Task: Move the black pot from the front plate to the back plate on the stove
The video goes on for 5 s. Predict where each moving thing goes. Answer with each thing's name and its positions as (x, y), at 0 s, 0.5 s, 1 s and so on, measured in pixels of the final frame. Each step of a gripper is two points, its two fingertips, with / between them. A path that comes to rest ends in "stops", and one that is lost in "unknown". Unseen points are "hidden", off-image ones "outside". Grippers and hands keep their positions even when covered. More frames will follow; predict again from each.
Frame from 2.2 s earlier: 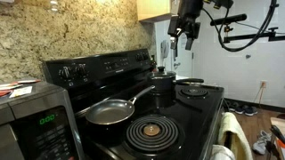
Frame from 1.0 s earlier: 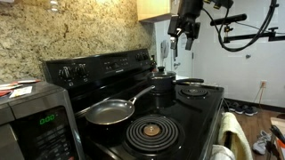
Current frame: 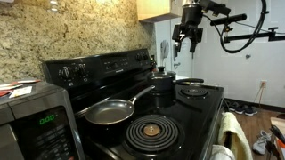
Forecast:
gripper: (192, 53)/(178, 52) (195, 60)/(182, 63) (193, 62)/(181, 64) (196, 69)/(184, 73) (196, 73)/(184, 78) (196, 75)/(186, 80) (195, 80)/(185, 84) (198, 77)/(189, 81) (196, 78)/(187, 82) (196, 79)/(187, 84) (194, 82)/(186, 87)

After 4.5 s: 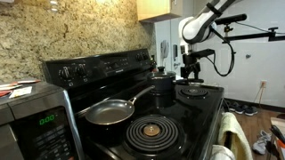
black pot with glass lid: (165, 81) (165, 81) (165, 81) (165, 81) (166, 81) (166, 81) (166, 81) (166, 81) (169, 80) (173, 80) (176, 81)
gripper: (196, 80)/(187, 84) (194, 82)/(185, 86) (188, 81)/(180, 85) (185, 85)/(179, 88) (185, 84)/(179, 87) (185, 82)/(177, 86) (184, 80)/(177, 84) (182, 80)/(178, 82) (182, 80)/(179, 82) (186, 80)/(183, 81) (195, 81)/(192, 82)

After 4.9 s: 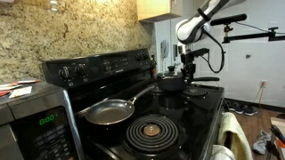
black pot with glass lid: (175, 80) (176, 81) (176, 81) (176, 81) (176, 81) (177, 81) (177, 81) (181, 81) (187, 82) (193, 83) (195, 84)
gripper: (192, 81)/(189, 82) (202, 79)/(199, 81) (206, 77)/(200, 80) (206, 77)/(199, 81) (204, 80)/(197, 83) (202, 83)/(198, 84) (202, 83)/(199, 84) (206, 83)/(203, 84) (212, 82)/(210, 84) (222, 84)/(219, 85) (225, 86)/(222, 87)

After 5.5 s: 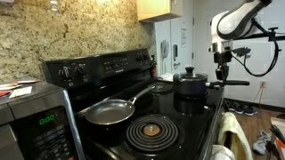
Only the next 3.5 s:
gripper: (224, 85)/(222, 87) (225, 86)/(224, 87) (226, 84)/(224, 85) (224, 82)/(224, 84) (223, 81)/(223, 84) (221, 80)/(221, 84) (221, 79)/(221, 83) (214, 70)/(214, 75)

